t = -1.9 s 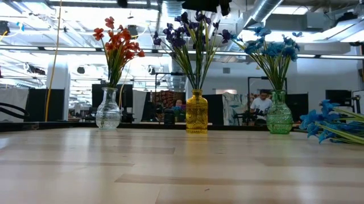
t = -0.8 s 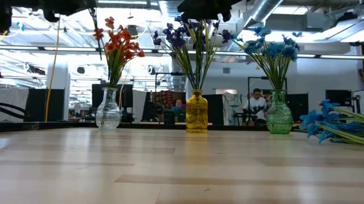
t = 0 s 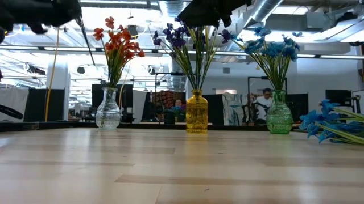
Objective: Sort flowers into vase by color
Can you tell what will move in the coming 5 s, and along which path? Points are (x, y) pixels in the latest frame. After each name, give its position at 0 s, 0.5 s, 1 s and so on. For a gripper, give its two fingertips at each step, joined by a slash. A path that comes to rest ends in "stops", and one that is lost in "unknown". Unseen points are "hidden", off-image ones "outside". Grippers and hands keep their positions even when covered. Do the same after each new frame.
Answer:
red flower bunch: (78, 17) (78, 25) (88, 34) (97, 42) (99, 50) (99, 54) (100, 54) (103, 54) (105, 54) stops
robot's left gripper: (82, 13)/(82, 13) (88, 37)/(88, 37) (97, 50)/(97, 50) (104, 62)/(105, 61) (104, 72)/(108, 71) (104, 78)/(113, 75) (104, 79)/(113, 77) (107, 78)/(115, 78) (106, 76)/(113, 76) (110, 75)/(111, 75) (110, 75)/(110, 75)

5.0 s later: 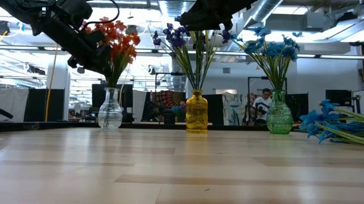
red flower bunch: (105, 52) (103, 53) (102, 53) (100, 52) (99, 52) (95, 52) stops
robot's left gripper: (110, 75)/(110, 75) (107, 78)/(108, 78) (106, 78)/(110, 78) (100, 69)/(105, 68) (92, 54)/(96, 52) (86, 35)/(89, 31) (102, 29)/(102, 19) (126, 31)/(125, 21) (144, 38)/(142, 29) (153, 46)/(152, 37) (154, 46)/(152, 37)
robot's right gripper: (182, 24)/(189, 29) (182, 24)/(189, 29) (182, 24)/(189, 29) (182, 24)/(189, 29) (183, 25)/(190, 30) (197, 19)/(203, 26) (230, 14)/(235, 26) (273, 34)/(280, 50) (363, 72)/outside outside outside

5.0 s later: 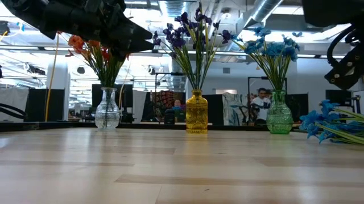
purple flower bunch: hidden hidden hidden hidden hidden hidden hidden (336, 79) (312, 62) (283, 51) (252, 38)
robot's left gripper: (154, 46)/(152, 37) (153, 46)/(152, 37) (153, 46)/(152, 37) (153, 46)/(152, 37) (153, 46)/(152, 37) (153, 46)/(152, 37) (153, 46)/(152, 37) (154, 45)/(152, 36) (159, 26)/(156, 18) (182, 26)/(177, 18) (191, 37)/(185, 35)
robot's right gripper: outside outside outside outside outside outside outside outside (296, 57)/(296, 58) (239, 44)/(240, 45) (223, 45)/(224, 46)

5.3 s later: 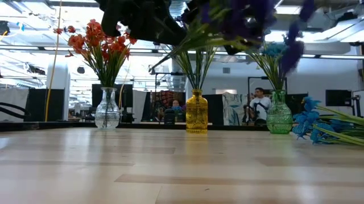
purple flower bunch: (233, 29) (222, 23) (217, 23) (217, 24) (217, 24) (201, 14) (198, 13) (196, 14) (189, 13) (157, 16) (163, 18)
robot's left gripper: (187, 38)/(181, 42) (181, 33)/(177, 41) (178, 27)/(173, 35) (174, 22)/(170, 31) (179, 23)/(174, 31) (182, 27)/(177, 35) (180, 30)/(178, 32) (179, 31)/(179, 32) (178, 33)/(178, 33) (167, 12)/(167, 12) outside
robot's right gripper: (201, 26)/(202, 27) (192, 17)/(193, 19) (192, 19)/(192, 20) (192, 19)/(193, 21) (191, 18)/(192, 20) (183, 6)/(184, 7) (182, 6)/(184, 9) (180, 3)/(185, 13) outside/(187, 8) outside/(218, 2) (231, 20)/(233, 27)

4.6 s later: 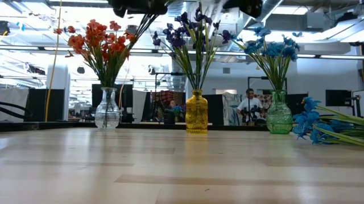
purple flower bunch: (150, 17) (166, 18) (182, 19) (198, 20) (199, 23) (199, 24) (200, 26) (200, 28) (198, 31) (198, 38) (198, 42)
robot's left gripper: (166, 12)/(166, 12) outside outside (206, 9)/(206, 9) (205, 21)/(205, 21) (204, 23)/(205, 23) (205, 32)/(205, 32) (205, 35)/(205, 35) (200, 34)/(201, 34) (195, 42)/(195, 42) (199, 54)/(199, 53)
robot's right gripper: outside/(224, 7) (231, 23)/(233, 30) (230, 23)/(231, 30) (230, 23)/(231, 30) (229, 22)/(231, 30) stops

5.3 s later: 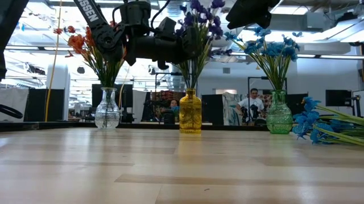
purple flower bunch: (198, 44) (196, 41) (187, 41) (184, 41) stops
robot's left gripper: (200, 53)/(201, 53) (196, 56)/(204, 53) (191, 49)/(199, 45) (185, 49)/(193, 47) (176, 46)/(184, 45) (163, 44)/(169, 43) (151, 48)/(156, 45) (153, 46)/(155, 40) (153, 42)/(155, 34) stops
robot's right gripper: (227, 20)/(229, 28) (227, 20)/(229, 28) (227, 20)/(229, 27) (227, 20)/(229, 27) (227, 20)/(229, 27) (228, 19)/(230, 27) (269, 34)/(270, 42) (307, 35)/(306, 45) (332, 39)/(332, 55) outside outside

